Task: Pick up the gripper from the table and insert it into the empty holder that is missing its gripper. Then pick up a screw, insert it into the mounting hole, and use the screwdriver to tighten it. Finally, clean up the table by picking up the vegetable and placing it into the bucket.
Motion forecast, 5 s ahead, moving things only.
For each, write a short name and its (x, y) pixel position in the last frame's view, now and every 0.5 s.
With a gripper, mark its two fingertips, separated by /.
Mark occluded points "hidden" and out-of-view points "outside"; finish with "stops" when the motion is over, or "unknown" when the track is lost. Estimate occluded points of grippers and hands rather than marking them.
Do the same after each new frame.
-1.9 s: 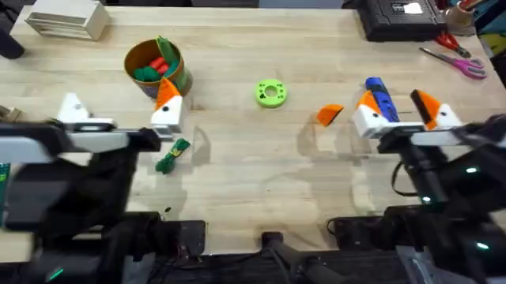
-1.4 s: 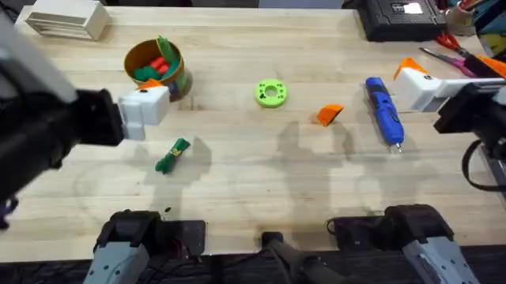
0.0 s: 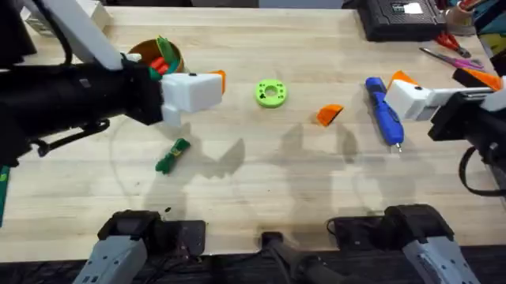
left gripper: (140, 55)/(224, 71) (158, 22)/(250, 70) (163, 64)/(250, 107) (178, 95)/(247, 124) (180, 99)/(247, 126) (185, 101)/(250, 131) (202, 109)/(262, 151) (209, 113)/(265, 160) stops
right gripper: (398, 71)/(457, 69) (398, 71)/(457, 69) (398, 71)/(457, 69) (398, 71)/(457, 69) (398, 71)/(457, 69) (398, 71)/(457, 69) (395, 72)/(452, 71) (368, 86)/(415, 80) (327, 119)/(349, 101) (325, 121)/(346, 103) (323, 124)/(344, 105)

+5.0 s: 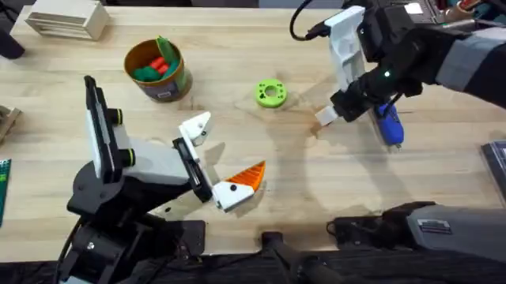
orange gripper finger piece: (330, 114) (330, 114) (317, 106) (296, 92) (267, 100) (233, 122) (215, 128) (208, 123) (203, 118) (205, 119) (213, 124)
left gripper: (209, 113)/(265, 160) (209, 113)/(265, 160) (209, 113)/(265, 160) (209, 113)/(265, 160) (208, 113)/(265, 160) (208, 112)/(264, 160) (204, 110)/(262, 155) (198, 108)/(258, 147) (194, 106)/(255, 141) (196, 106)/(256, 143) (211, 112)/(264, 154)
right gripper: (323, 124)/(344, 105) (327, 119)/(337, 109) (314, 108)/(319, 105) (290, 92)/(293, 94) (263, 98)/(267, 103) (234, 117)/(241, 126) (216, 121)/(225, 133) (207, 115)/(217, 127) (199, 110)/(211, 123) (198, 110)/(211, 124) (200, 103)/(219, 119)

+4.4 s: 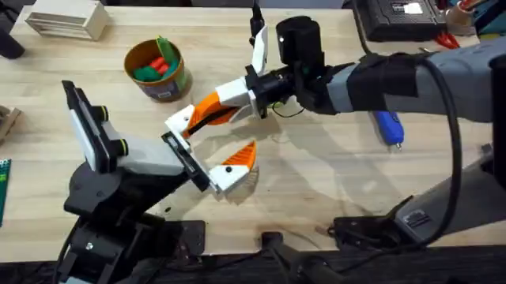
orange gripper finger piece: (203, 118) (212, 124) stops
left gripper: (194, 105)/(255, 140) (204, 110)/(263, 153) (239, 121)/(265, 160) stops
right gripper: (198, 110)/(210, 123) (194, 112)/(216, 127) (226, 65)/(233, 85) (235, 78)/(246, 93) (245, 91)/(259, 100) (255, 97)/(270, 103) (260, 94)/(266, 99) (261, 92)/(264, 96) (261, 81)/(265, 84) (249, 77)/(252, 80) (204, 113)/(207, 116)

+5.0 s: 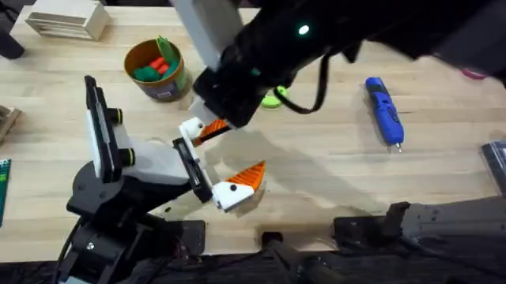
right gripper: (204, 113)/(207, 116) (196, 123)/(199, 126) (197, 123)/(200, 126) (198, 123)/(202, 126) (199, 122)/(202, 126) (198, 122)/(201, 125) (200, 124)/(203, 127) (200, 124)/(204, 127) (198, 122)/(202, 126) (194, 137)/(204, 117) (234, 109)/(250, 82)

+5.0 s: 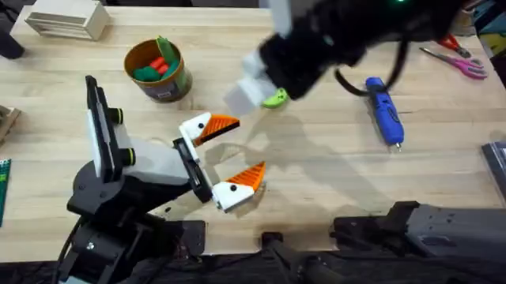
orange gripper finger piece: (215, 127) (221, 134) (227, 141) stops
small black screw: (201, 125) (205, 134) (209, 142) stops
blue electric screwdriver: (384, 112) (384, 112) (384, 112) (387, 108) (392, 101) (397, 94) (359, 78) (292, 56) (241, 51) (199, 57) (180, 61)
left gripper: (240, 121)/(265, 161) (244, 128)/(260, 152) (249, 135)/(254, 144) (250, 138)/(252, 140) stops
right gripper: (234, 109)/(250, 82) (281, 107)/(300, 83) (329, 105)/(350, 85) (355, 98)/(374, 81) (368, 88)/(381, 75) (380, 77)/(388, 68) (344, 54)/(352, 46) (275, 22)/(287, 13) (219, 24)/(235, 9) (173, 47)/(193, 24) (153, 58)/(175, 32)

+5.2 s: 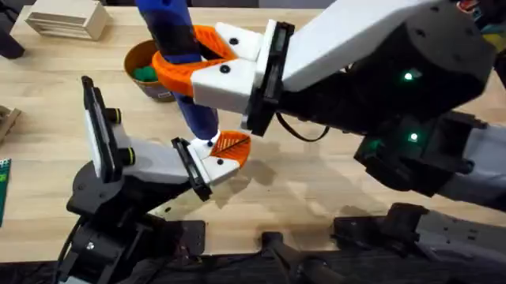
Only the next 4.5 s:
orange gripper finger piece: (228, 142) (228, 142) (227, 142) (227, 141) (227, 141) (227, 141) (227, 141) (220, 139) (214, 136) (207, 133)
blue electric screwdriver: (179, 62) (179, 62) (181, 52) (182, 42) (219, 47) (323, 71) (320, 69) stops
left gripper: (249, 136)/(251, 139) (249, 136)/(251, 139) (249, 136)/(250, 138) (248, 135)/(250, 138) (248, 135)/(250, 137) (248, 135)/(250, 137) (248, 135)/(250, 137) (237, 135)/(239, 138) (226, 135)/(227, 138) (215, 135)/(216, 138)
right gripper: (152, 58)/(174, 33) (152, 58)/(174, 33) (151, 36)/(177, 19) (151, 14)/(181, 6) (194, 32)/(212, 6) (318, 88)/(322, 67) (316, 91)/(321, 62) (310, 82)/(320, 60) (303, 72)/(319, 59) (296, 63)/(318, 57)

